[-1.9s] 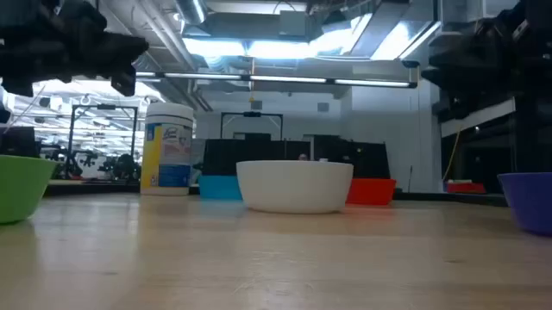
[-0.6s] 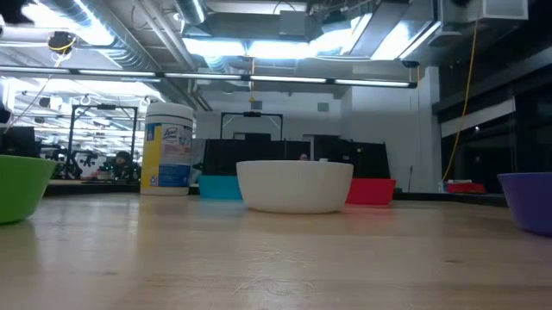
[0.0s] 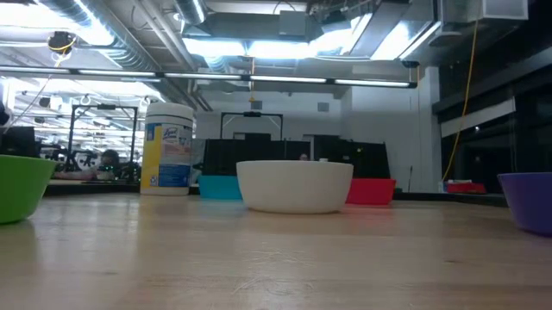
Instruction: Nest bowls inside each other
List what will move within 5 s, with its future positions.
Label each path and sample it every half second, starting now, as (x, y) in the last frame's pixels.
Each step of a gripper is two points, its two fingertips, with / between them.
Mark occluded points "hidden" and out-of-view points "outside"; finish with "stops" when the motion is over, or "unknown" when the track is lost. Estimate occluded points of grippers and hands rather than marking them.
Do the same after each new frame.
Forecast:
red bowl: (369, 191) (369, 191) (369, 191) (369, 191) (369, 191) (369, 191) (369, 191) (369, 191) (369, 191) (369, 179) (329, 112)
robot's right gripper: outside (438, 4)/(439, 11) (403, 74)/(405, 82) (381, 125)/(386, 131) (383, 155)/(390, 160) (380, 171)/(387, 176) (378, 179)/(385, 184) (376, 179)/(383, 184) (386, 193)/(391, 196) (376, 186)/(377, 186) (334, 120)/(334, 120)

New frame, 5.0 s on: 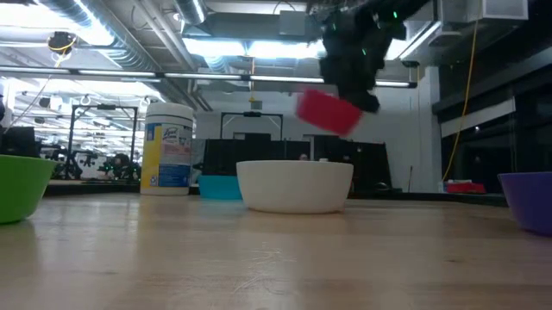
red bowl: (329, 112) (304, 75) (301, 108) (298, 144) (296, 148) (294, 152) (293, 177) hidden hidden hidden hidden
robot's right gripper: (334, 120)/(334, 120) (311, 98)/(311, 98) (308, 130)/(308, 130) (306, 158)/(306, 158) (305, 160)/(305, 160) (303, 156)/(304, 156) (300, 152)/(305, 159) (317, 160)/(322, 167) (357, 73)/(357, 83) (518, 57)/(513, 79) outside

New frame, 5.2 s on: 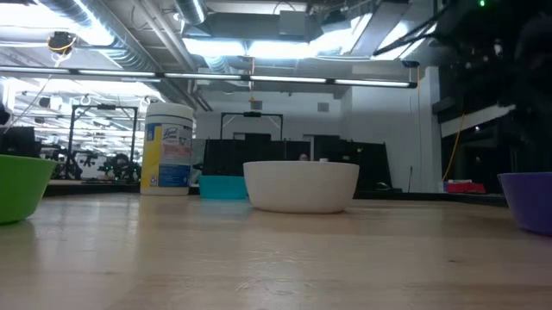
purple bowl: (536, 203) (536, 203) (536, 203) (497, 140) (406, 122) (314, 103) (283, 107) (295, 129) (304, 149) (302, 158) (305, 162)
robot's right gripper: outside outside outside/(549, 210) (474, 172)/(474, 173) (305, 51)/(305, 51) (266, 91)/(266, 91) (285, 137)/(285, 137) (297, 152)/(297, 152) (301, 166)/(301, 166) (302, 185)/(302, 185) (297, 178)/(298, 184)

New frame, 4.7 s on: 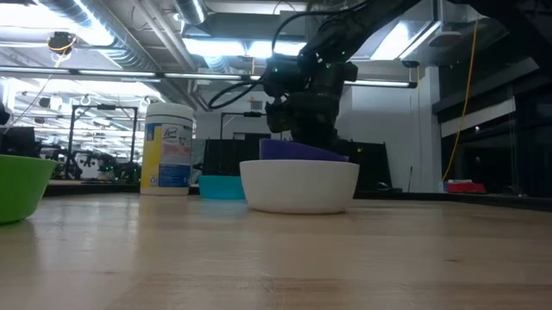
robot's left gripper: outside outside outside outside outside (168, 4)/(168, 3) (198, 75)/(197, 74) (223, 118)/(219, 116) (230, 156)/(228, 155) (231, 162)/(229, 161) (223, 174)/(221, 173)
robot's right gripper: (300, 184)/(300, 184) (295, 173)/(298, 183) (287, 150)/(292, 164) (277, 144)/(278, 149) (247, 109)/(253, 128) outside outside outside outside outside outside

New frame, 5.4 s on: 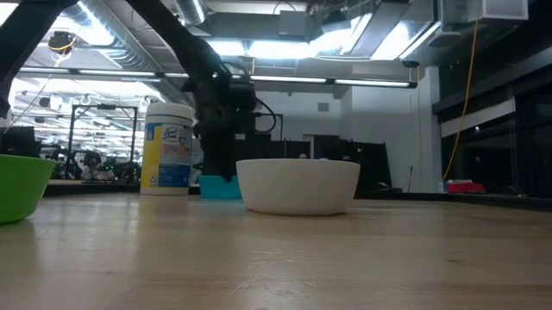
turquoise bowl: (224, 187) (224, 187) (224, 187) (225, 187) (231, 185) (253, 151) (268, 116) (281, 111) (292, 125) (295, 147) (295, 163)
robot's left gripper: (230, 181)/(228, 180) (239, 167)/(238, 166) (232, 171)/(230, 170) (227, 180)/(226, 178) (231, 188)/(231, 188) (250, 157)/(250, 157) (265, 102)/(265, 102) (278, 100)/(278, 100) (286, 113)/(286, 113) (289, 142)/(289, 142) (286, 153)/(282, 150)

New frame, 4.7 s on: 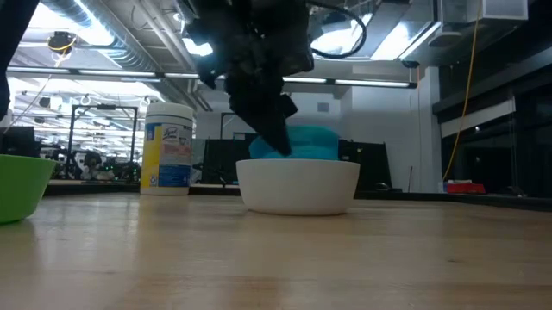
turquoise bowl: (294, 156) (295, 168) (296, 176) (296, 176) (296, 176) (296, 176) (296, 176) (296, 176) (296, 176) (294, 176) (290, 176)
green bowl: (17, 189) (17, 189) (17, 189) (17, 189) (17, 189) (26, 176) (48, 144) (141, 125) (233, 106) (275, 114) (282, 141)
robot's left gripper: (286, 151)/(286, 151) (301, 129)/(295, 122) (227, 97)/(222, 89) (56, 112)/(37, 97) (49, 159)/(28, 150) (41, 168)/(18, 160) (79, 176)/(77, 175) (217, 136)/(217, 135) (259, 111)/(259, 111) (297, 126)/(297, 126) (291, 154)/(291, 154)

